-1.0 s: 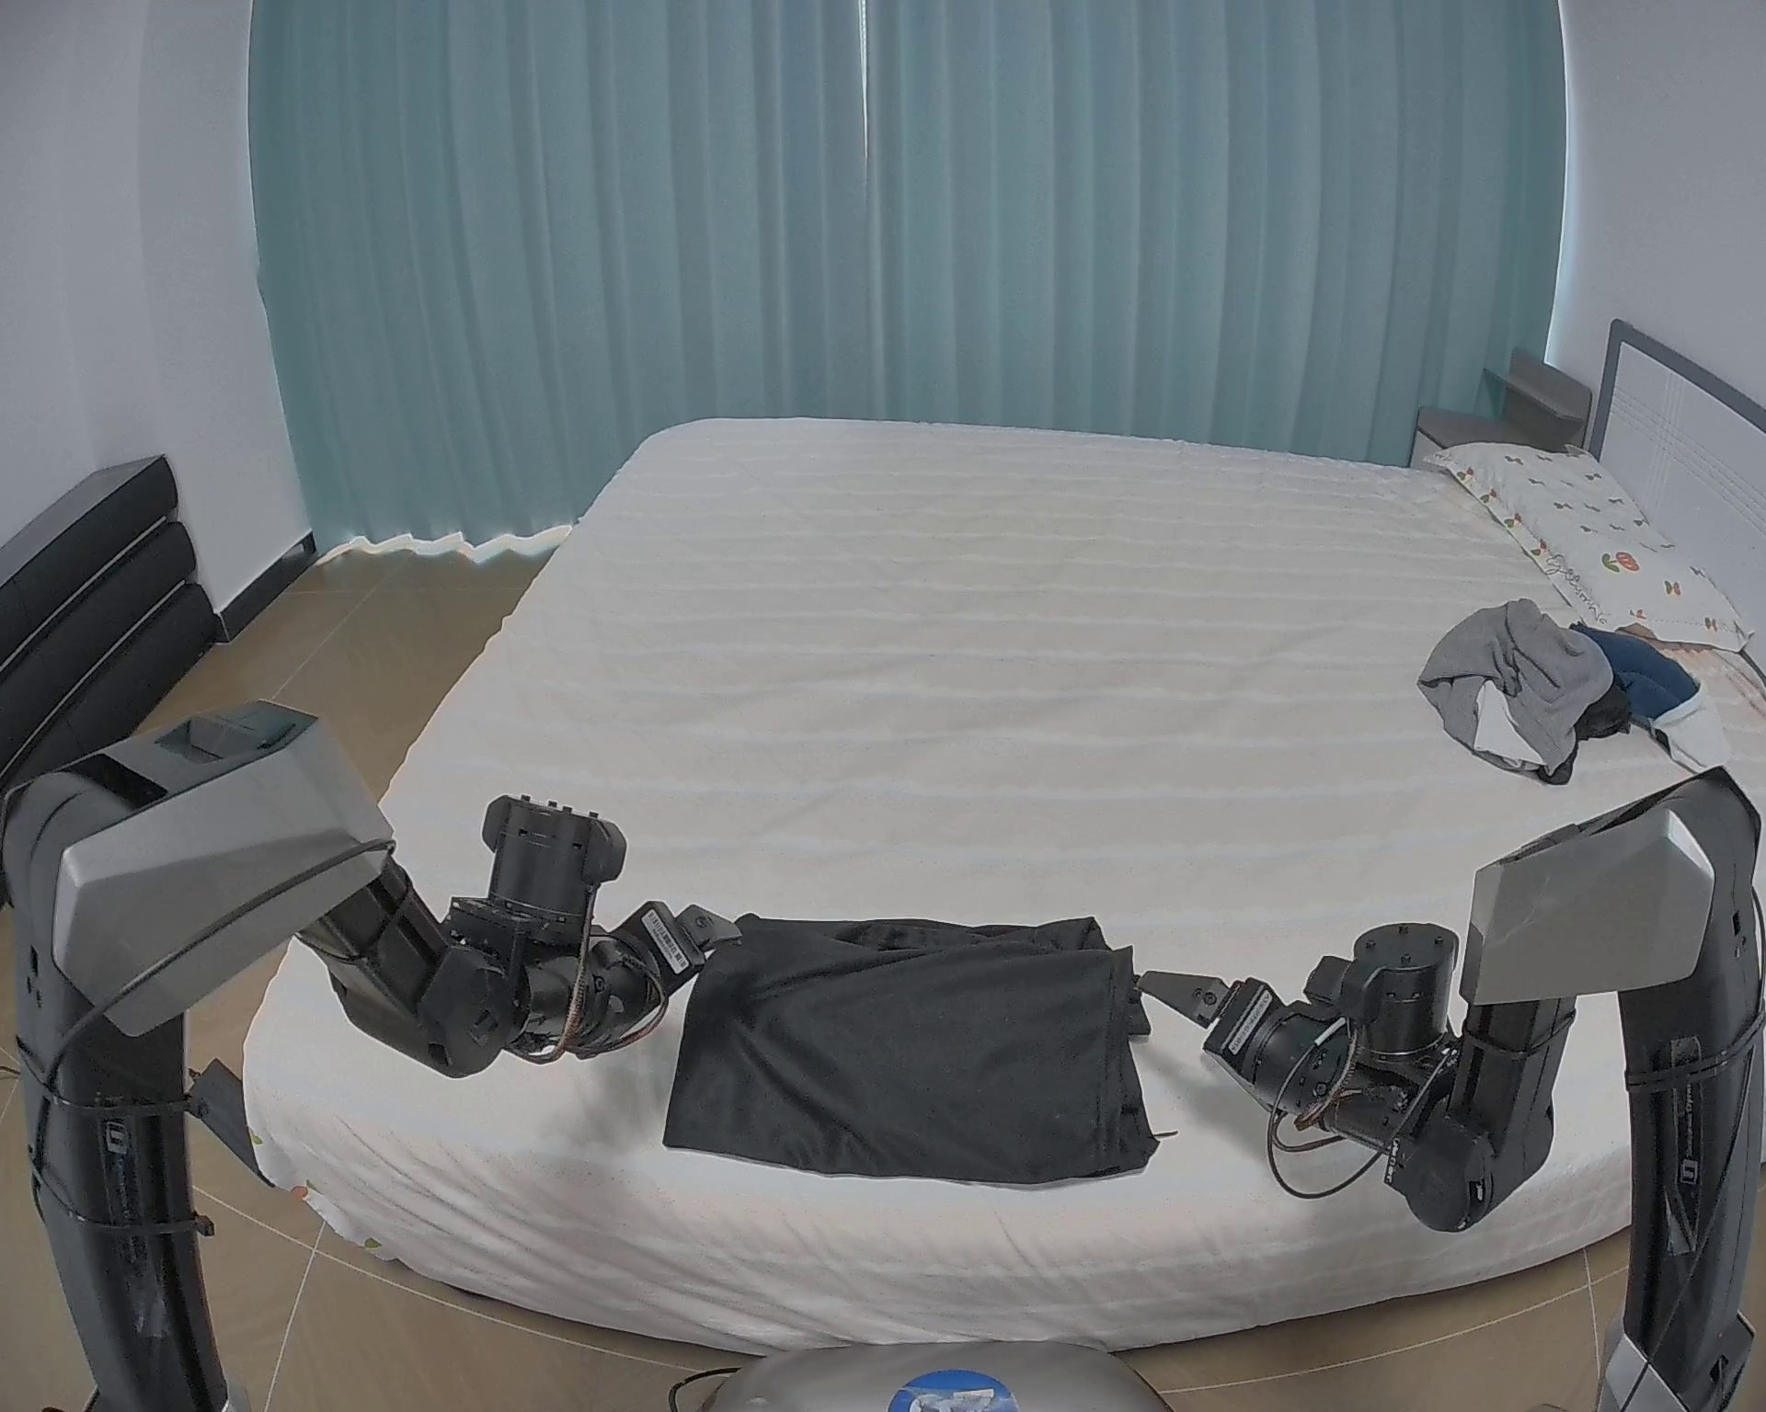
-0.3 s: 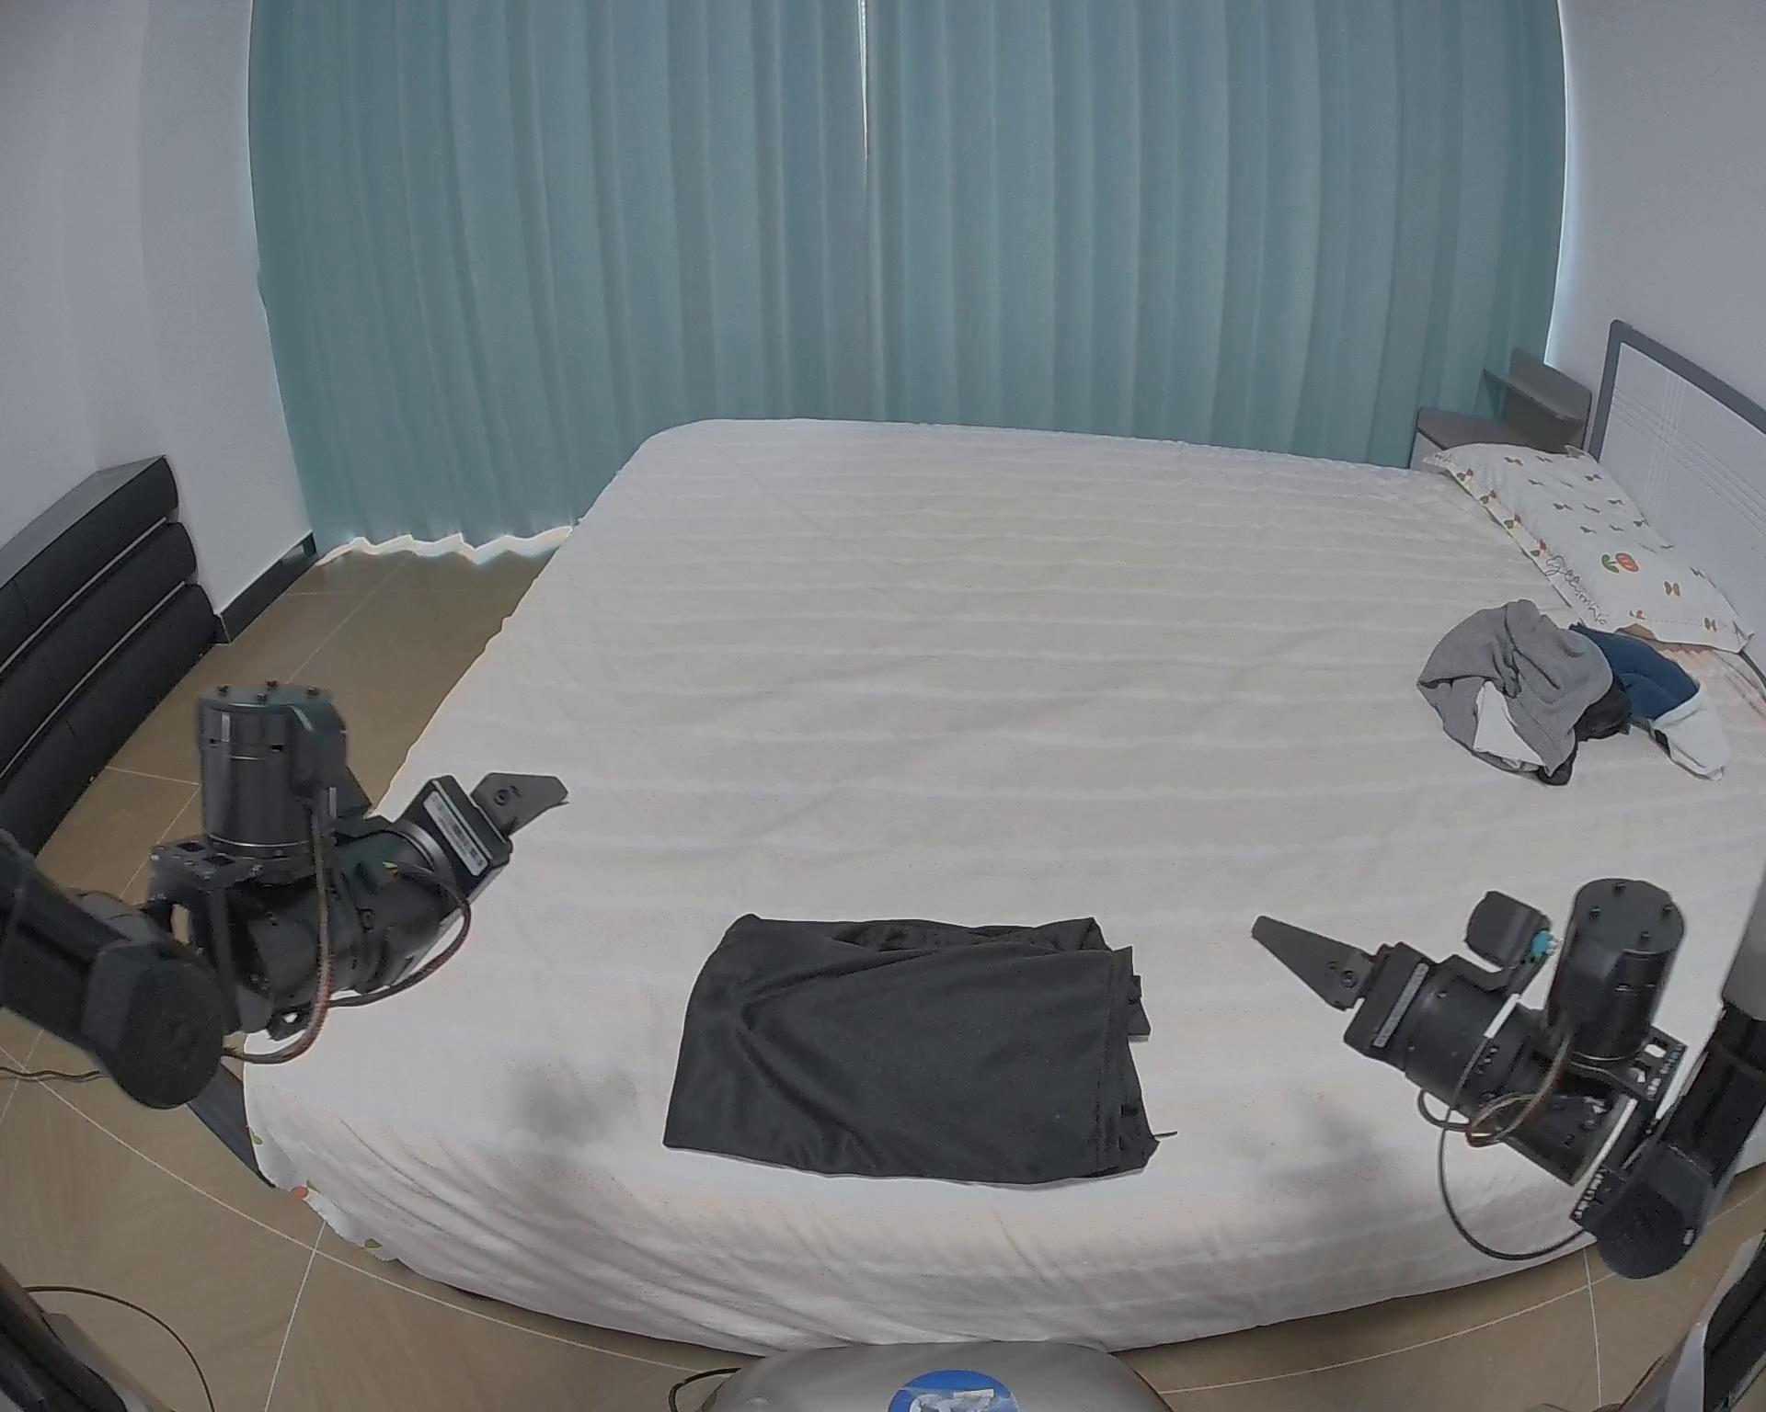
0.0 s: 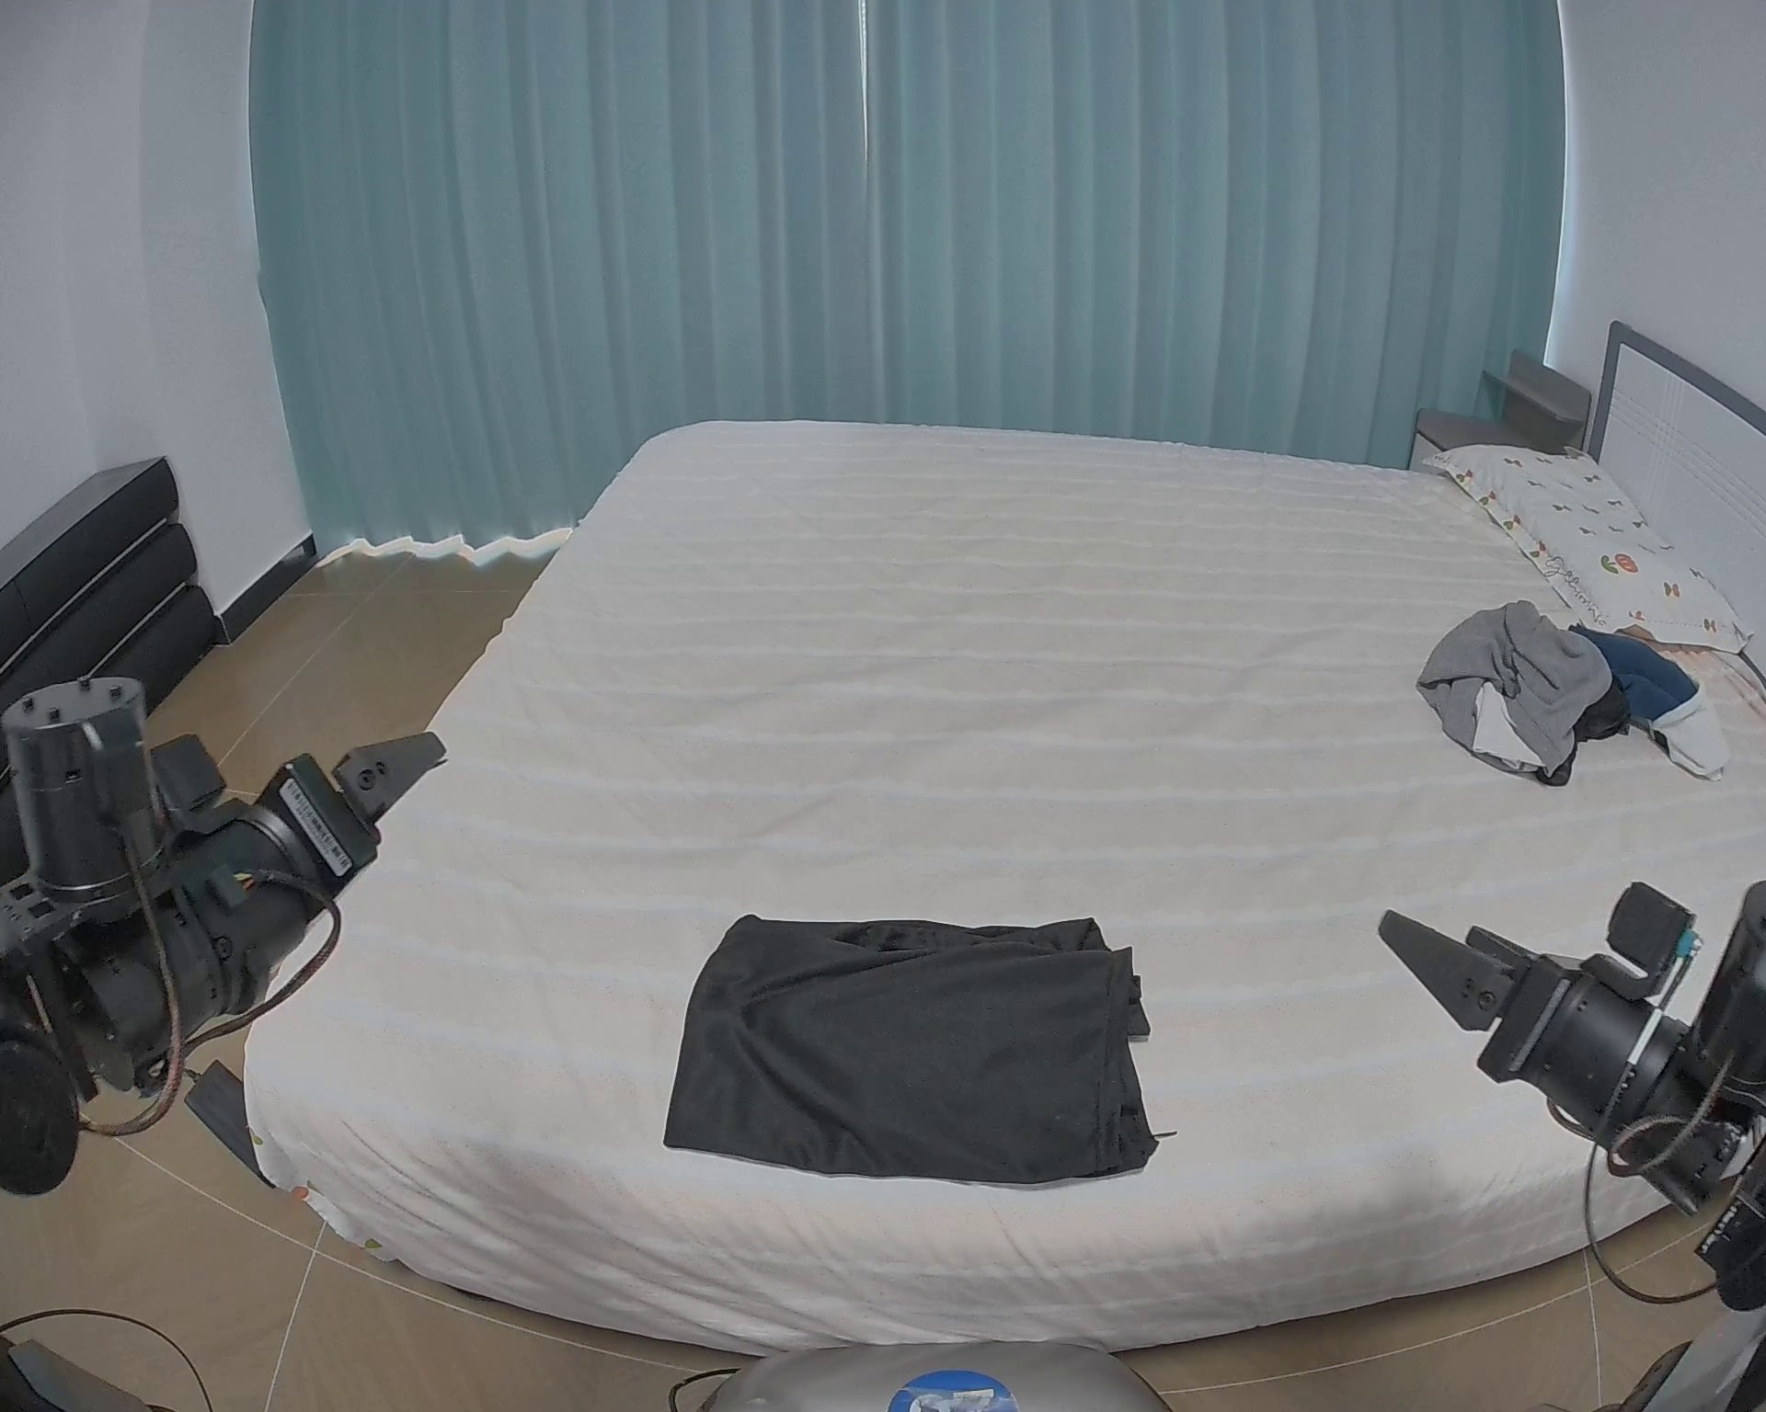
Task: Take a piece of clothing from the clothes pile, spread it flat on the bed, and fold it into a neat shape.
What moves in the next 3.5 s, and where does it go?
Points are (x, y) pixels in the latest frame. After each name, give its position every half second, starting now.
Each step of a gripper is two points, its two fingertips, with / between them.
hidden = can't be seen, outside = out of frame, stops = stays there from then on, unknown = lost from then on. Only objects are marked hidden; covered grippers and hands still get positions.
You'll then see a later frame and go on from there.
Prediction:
robot's left gripper: (321, 854)/(417, 752) (85, 879)/(170, 797) outside outside outside outside/(86, 1147) (85, 1162)/(209, 1244) (72, 1172)/(188, 1225)
robot's right gripper: (1415, 916)/(1496, 931) (1607, 1041)/(1681, 1008) (1709, 1124)/outside (1753, 1106)/outside (1731, 1183)/outside (1764, 1090)/outside (1692, 1152)/outside (1693, 1151)/outside

